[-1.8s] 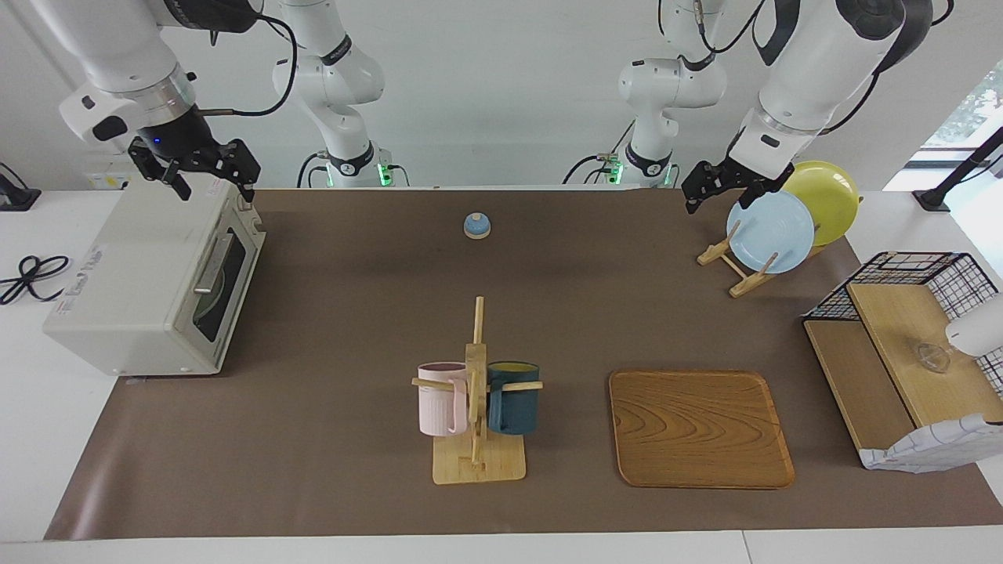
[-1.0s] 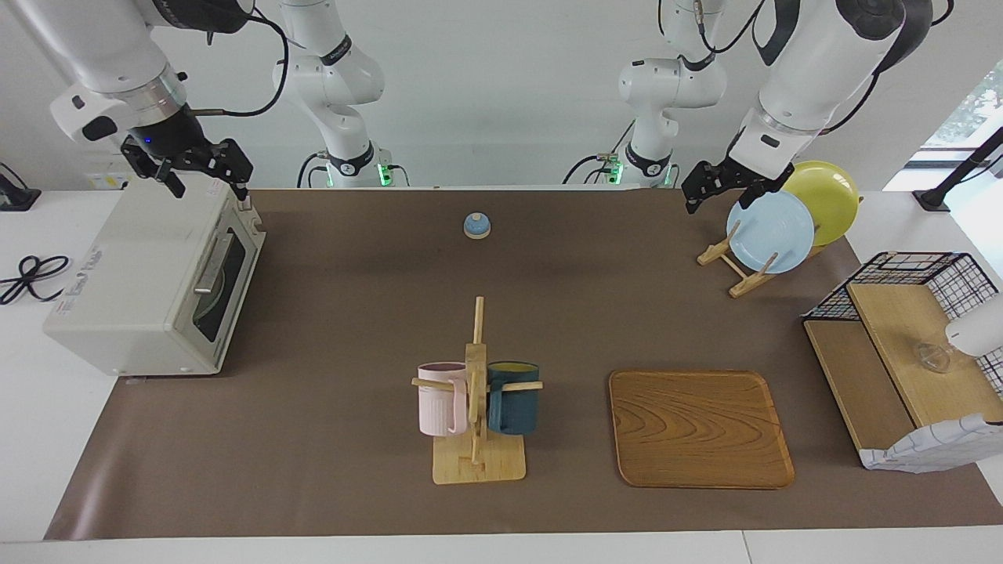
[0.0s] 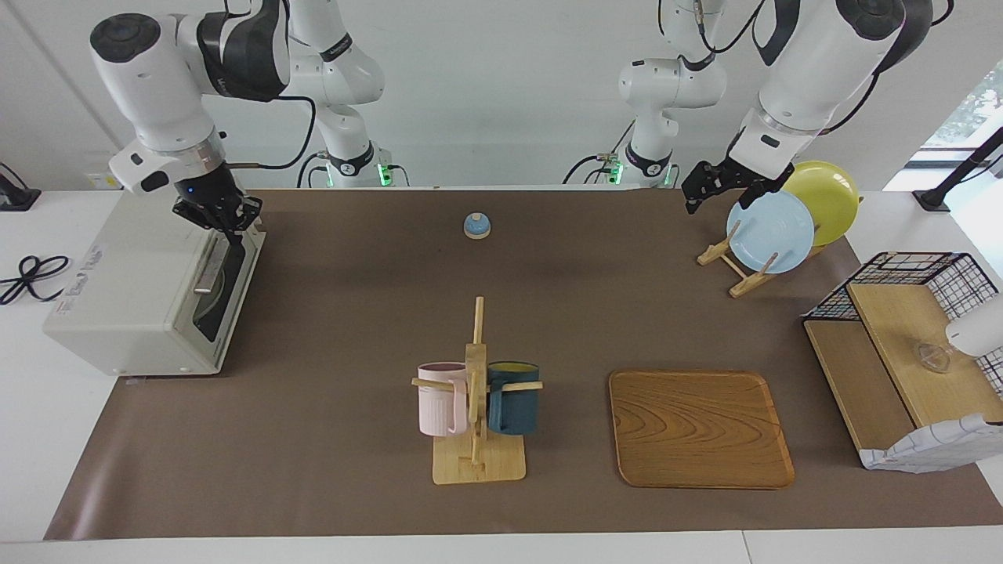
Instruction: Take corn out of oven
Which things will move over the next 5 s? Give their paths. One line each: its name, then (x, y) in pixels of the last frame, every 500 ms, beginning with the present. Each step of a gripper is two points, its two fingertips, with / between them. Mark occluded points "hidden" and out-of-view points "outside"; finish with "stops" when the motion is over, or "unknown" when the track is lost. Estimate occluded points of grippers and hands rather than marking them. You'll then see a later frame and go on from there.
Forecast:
oven door: (221, 291) (221, 291) (221, 291) (221, 291) (221, 291) (221, 291) (222, 291) (235, 292) (252, 296) (265, 302) (275, 308)
yellow corn cob: hidden hidden hidden hidden hidden hidden hidden (204, 285) (207, 286) (216, 288) (227, 290)
robot's right gripper: (235, 240)/(236, 240) (216, 243)/(216, 243) (210, 248)/(210, 249) (213, 250)/(213, 250) (216, 253)/(216, 253) (219, 258)/(219, 258) (219, 258)/(219, 258) (251, 267)/(252, 267) (283, 285)/(283, 285) (306, 310)/(306, 310) (315, 322)/(315, 322)

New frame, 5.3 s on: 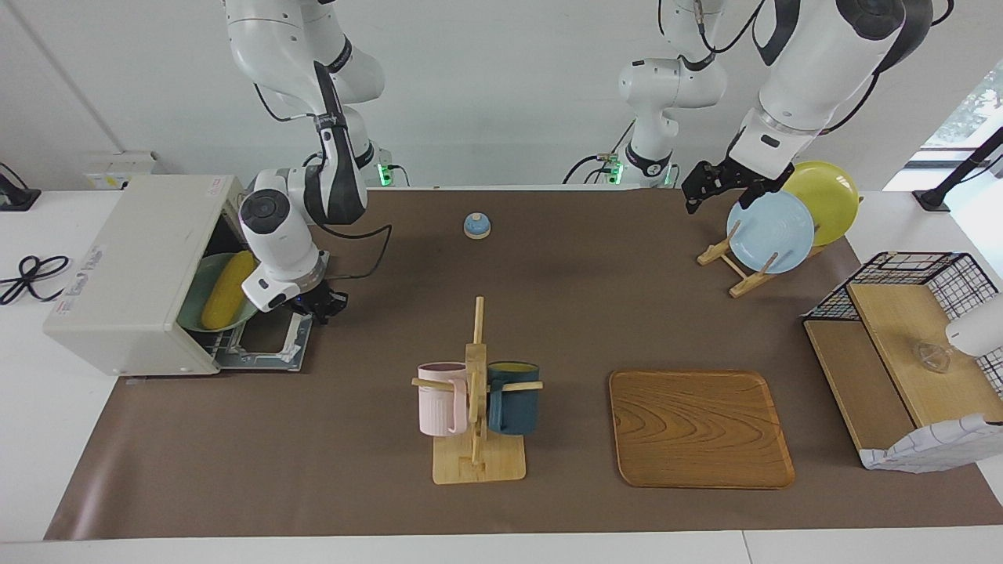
green plate: (221, 295) (221, 295) (221, 295) (221, 295) (221, 295) (221, 295) (221, 295) (221, 295) (223, 295) (240, 295) (279, 290)
yellow corn cob: (229, 291) (229, 291) (229, 291) (229, 291) (229, 291) (229, 291) (229, 291) (229, 291) (231, 291) (244, 292) (275, 288)
robot's right gripper: (322, 321)/(323, 321) (331, 304)/(333, 304) (263, 282)/(299, 283) (248, 289)/(268, 291) (266, 298)/(280, 299) (267, 298)/(282, 299) (261, 294)/(282, 295) (254, 295)/(275, 296) (263, 298)/(276, 298) (273, 293)/(276, 293) (322, 279)/(323, 279)

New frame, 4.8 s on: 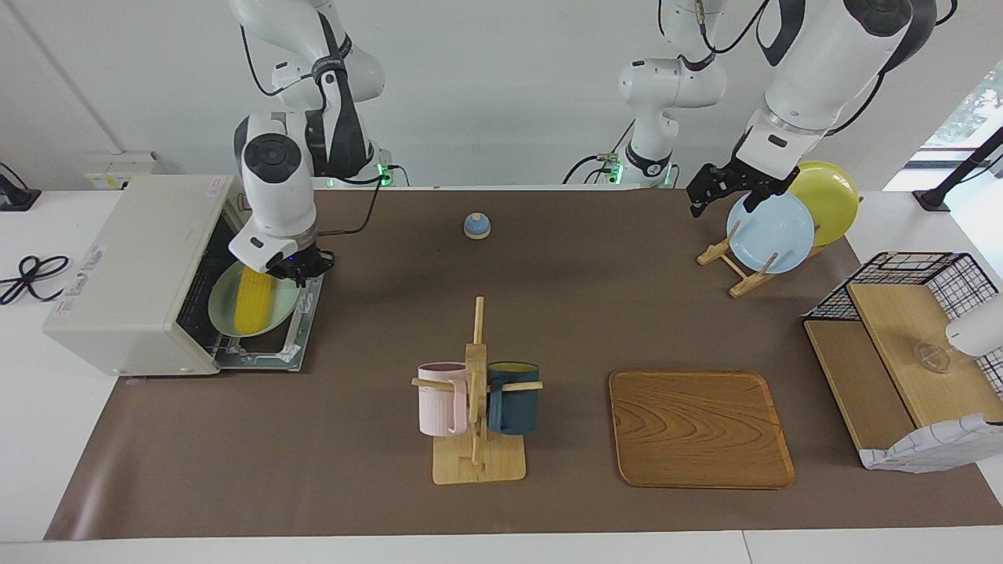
green plate: (254, 296) (316, 282) (395, 274) (439, 283) (469, 289) (478, 293) stops
yellow corn cob: (254, 293) (307, 280) (384, 271) (428, 281) (456, 287) (480, 290) stops
robot's left gripper: (700, 211)/(749, 205) (702, 213)/(751, 207) (702, 214)/(751, 209) (702, 215)/(751, 209) (702, 217)/(751, 212) (703, 218)/(752, 213) (682, 227)/(731, 223) (630, 232)/(679, 233) (596, 238)/(644, 241) (511, 253)/(555, 256) (457, 272)/(498, 274)
robot's right gripper: (296, 285)/(297, 285) (355, 274)/(357, 274) (441, 272)/(443, 272) (484, 288)/(485, 288) (507, 288)/(509, 288) (515, 290)/(532, 291) (470, 277)/(487, 279) (390, 296)/(391, 296) (348, 309)/(348, 309) (328, 312)/(329, 312) (319, 315)/(320, 315)

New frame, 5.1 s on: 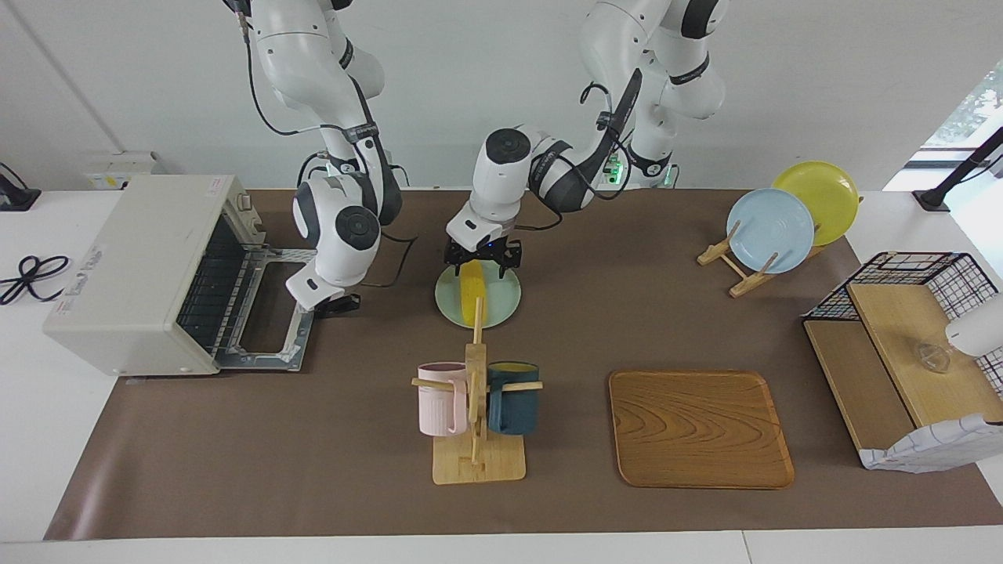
oven door: (276, 309) (251, 298) (224, 291) stops
yellow corn cob: (473, 290) (473, 290) (473, 290) (473, 290) (475, 290) (506, 291) (585, 308) (665, 353) (696, 403) (702, 426) (701, 432)
robot's left gripper: (457, 279)/(497, 280) (452, 285)/(492, 287) (452, 289)/(492, 290) (454, 290)/(492, 291) (462, 292)/(484, 293) (475, 290)/(499, 290) (574, 304)/(599, 301) (663, 350)/(689, 346) (682, 409)/(707, 403) (694, 428)/(719, 422) (690, 434)/(715, 428)
robot's right gripper: (318, 315)/(319, 315) (300, 296)/(300, 296) (224, 264)/(225, 264) (224, 254)/(225, 254) (232, 223)/(233, 223) (227, 224)/(250, 224) (211, 224)/(260, 224) (222, 221)/(278, 221) (217, 217)/(273, 217) (206, 222)/(262, 224) (205, 222)/(262, 223)

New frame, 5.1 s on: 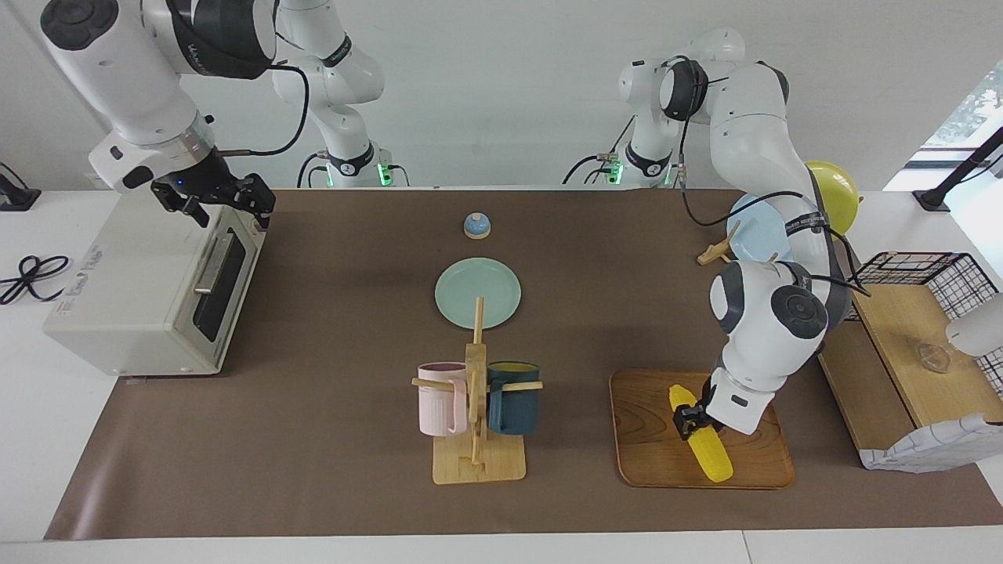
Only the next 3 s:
robot's left gripper: (690, 434)/(715, 428) (681, 425)/(725, 415) (698, 337)/(747, 328) (704, 246)/(754, 238) (698, 210)/(748, 202) (683, 205)/(731, 199) (681, 198)/(730, 193)

